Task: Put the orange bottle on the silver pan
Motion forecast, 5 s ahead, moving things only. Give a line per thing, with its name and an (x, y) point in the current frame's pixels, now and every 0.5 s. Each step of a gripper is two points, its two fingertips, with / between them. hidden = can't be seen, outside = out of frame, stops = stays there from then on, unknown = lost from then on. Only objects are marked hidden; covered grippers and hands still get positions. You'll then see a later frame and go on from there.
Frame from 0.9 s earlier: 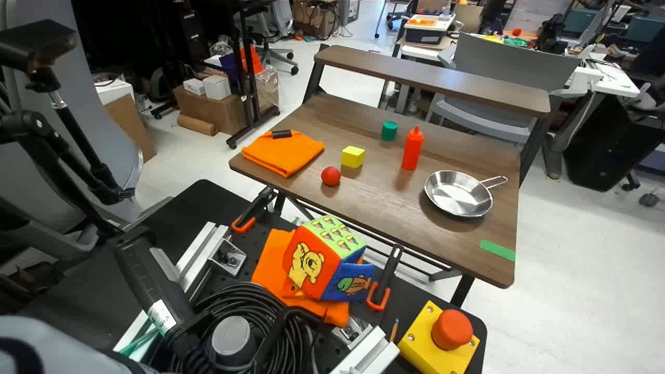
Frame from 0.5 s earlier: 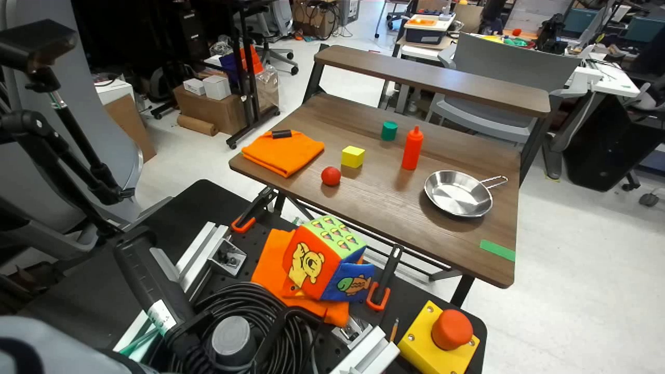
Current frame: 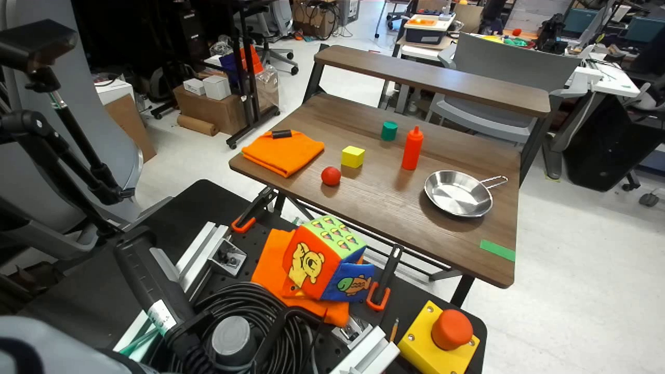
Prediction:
orange bottle: (412, 149) (412, 149) (412, 149) (412, 149) (412, 149) (412, 149) (412, 149) (412, 149) (413, 149) (423, 135) (444, 130)
gripper: (646, 71)/(499, 24) (598, 66)/(476, 20) (541, 47)/(458, 17) (509, 45)/(446, 28) (472, 82)/(421, 70) (451, 118)/(406, 110) (433, 133)/(392, 125) (430, 143)/(392, 135) (425, 151)/(401, 146) (429, 141)/(413, 138) (453, 133)/(436, 126)

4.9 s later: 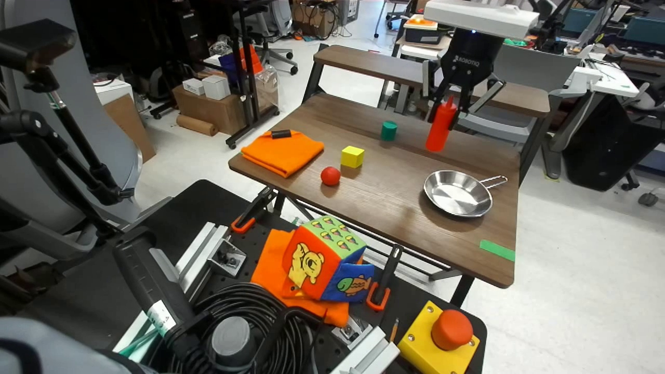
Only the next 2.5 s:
orange bottle: (442, 126) (461, 157) (468, 175) (467, 182) stops
gripper: (450, 130)/(432, 123) (469, 164)/(452, 153) (473, 183)/(458, 171) (473, 189)/(459, 178) (472, 197)/(450, 179) (490, 164)/(453, 137)

